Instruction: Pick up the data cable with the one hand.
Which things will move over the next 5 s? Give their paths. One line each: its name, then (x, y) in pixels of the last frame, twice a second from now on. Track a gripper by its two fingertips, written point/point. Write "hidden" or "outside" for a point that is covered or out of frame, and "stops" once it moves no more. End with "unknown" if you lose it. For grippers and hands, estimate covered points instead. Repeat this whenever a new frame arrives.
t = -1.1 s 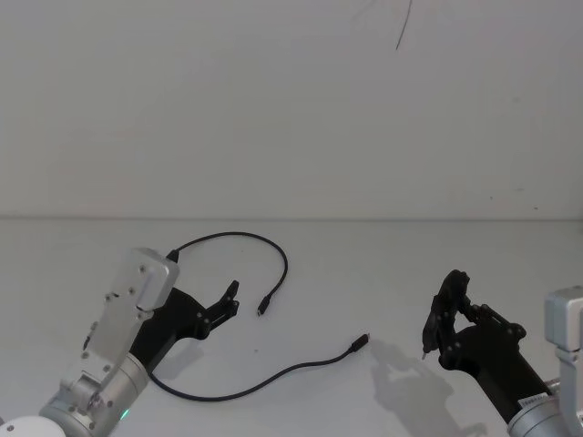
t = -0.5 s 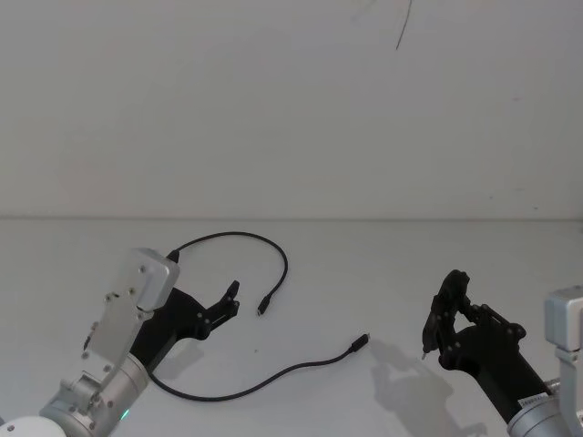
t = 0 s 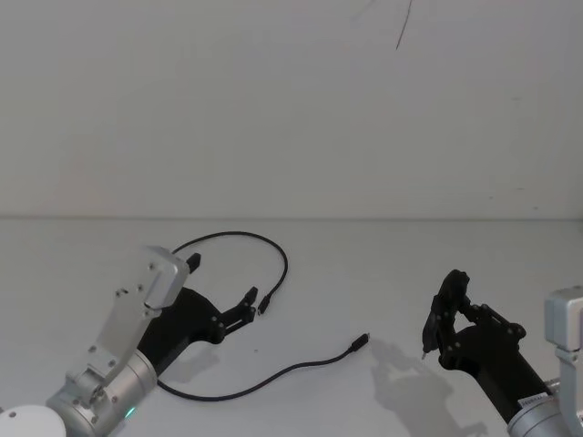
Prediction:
robot's left gripper: (203, 254)/(256, 289) (241, 267)/(288, 308) (268, 296)/(305, 343) (269, 318)/(299, 366) (285, 331)/(313, 380) (287, 333)/(316, 381) (293, 339)/(319, 380) (302, 351)/(315, 370) (305, 360)/(307, 364) (307, 343)/(309, 346) (298, 331)/(300, 334)

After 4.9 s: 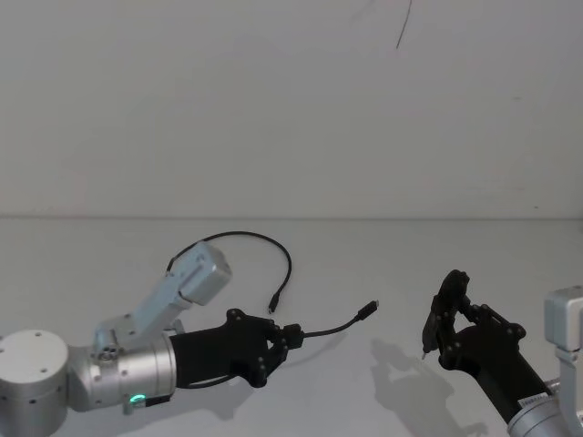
black data cable: (240, 309) (231, 315) (226, 322) stops
black voltage tester pen: (443, 310) (443, 310) (445, 294) (443, 276) (435, 281) (419, 279) (403, 278) (394, 270) (388, 271) stops
robot's left gripper: (302, 330)/(304, 334) (278, 341)/(280, 344) (267, 350)/(268, 354) (263, 354)/(265, 358) stops
robot's right gripper: (439, 303)/(456, 299) (439, 303)/(456, 299) (442, 286)/(459, 282) (441, 263)/(458, 261) (434, 273)/(450, 273) (415, 273)/(430, 273) (402, 266)/(417, 266) (393, 259)/(408, 259) (387, 261)/(402, 260) stops

